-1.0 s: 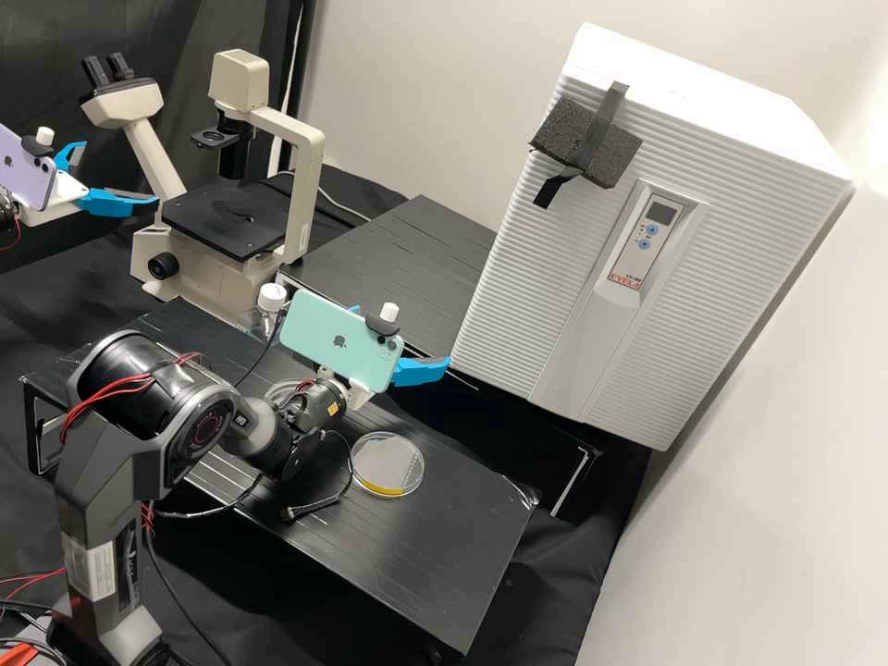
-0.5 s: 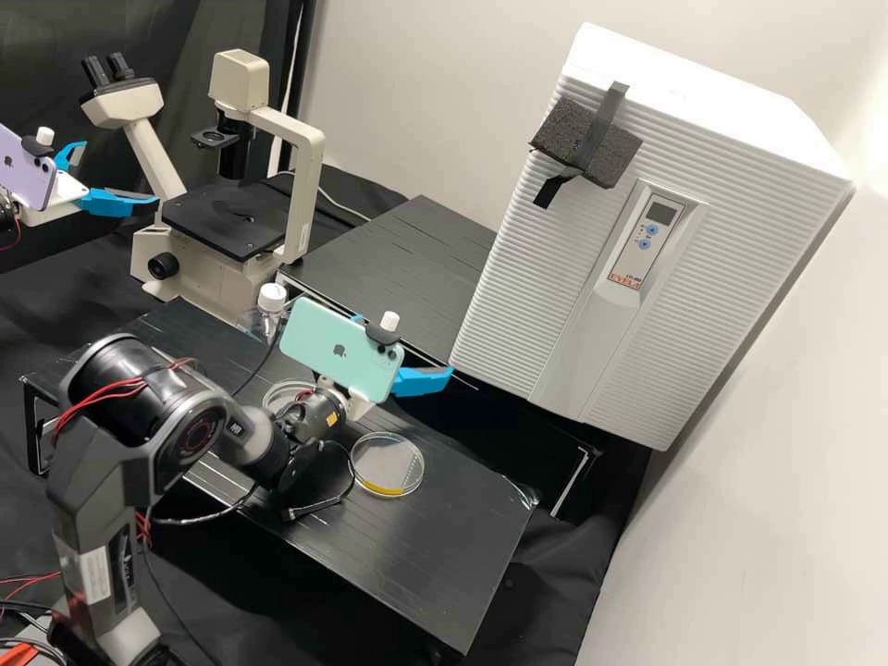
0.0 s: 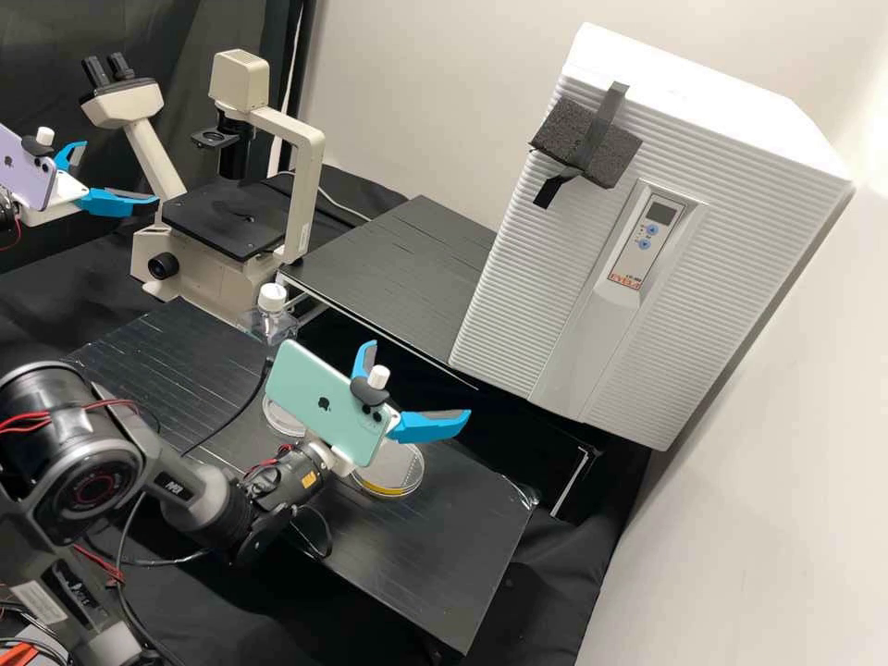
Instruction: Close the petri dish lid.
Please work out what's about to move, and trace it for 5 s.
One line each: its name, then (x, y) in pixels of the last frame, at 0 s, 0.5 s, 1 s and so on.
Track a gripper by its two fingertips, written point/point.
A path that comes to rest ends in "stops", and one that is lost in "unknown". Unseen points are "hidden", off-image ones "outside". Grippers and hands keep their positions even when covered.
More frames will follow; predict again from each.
clear petri dish lid: (387, 463) (387, 463) (387, 463) (387, 463) (387, 463) (387, 463) (386, 460) (366, 424) (320, 384) (292, 383) (295, 393)
robot's right gripper: (460, 420)/(371, 352) (441, 459)/(351, 391) (442, 478)/(354, 406) (441, 488)/(352, 419) (436, 478)/(365, 423) (436, 478)/(365, 423) (436, 478)/(365, 423) (429, 442)/(353, 385) (367, 382)/(276, 349) (331, 371)/(237, 357) (343, 380)/(252, 362)

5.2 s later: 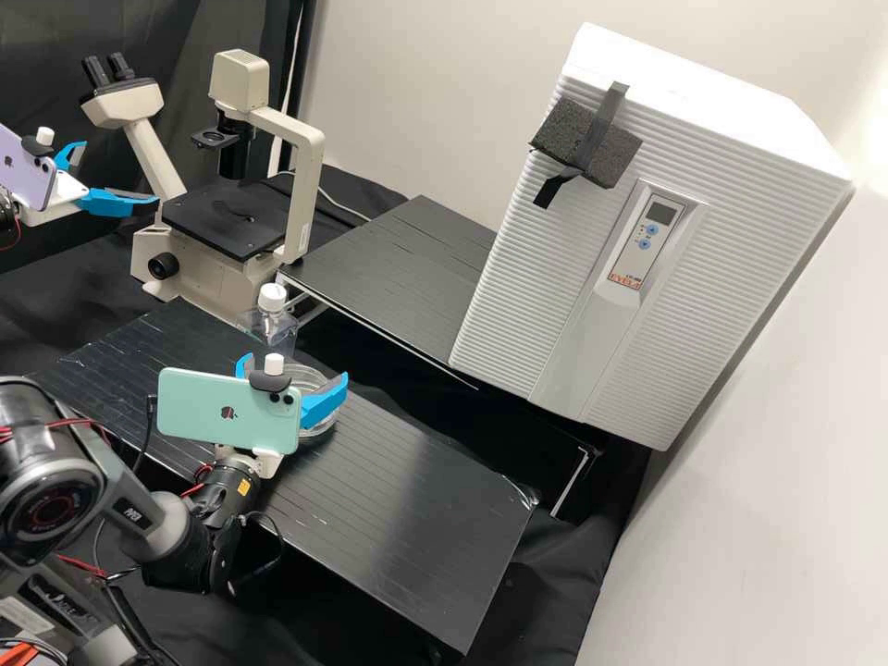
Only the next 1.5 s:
clear petri dish lid: (296, 397) (302, 402) (309, 408) (315, 412)
robot's right gripper: (345, 385)/(254, 367) (374, 406)/(286, 383) (383, 415)/(273, 382) (391, 405)/(279, 356)

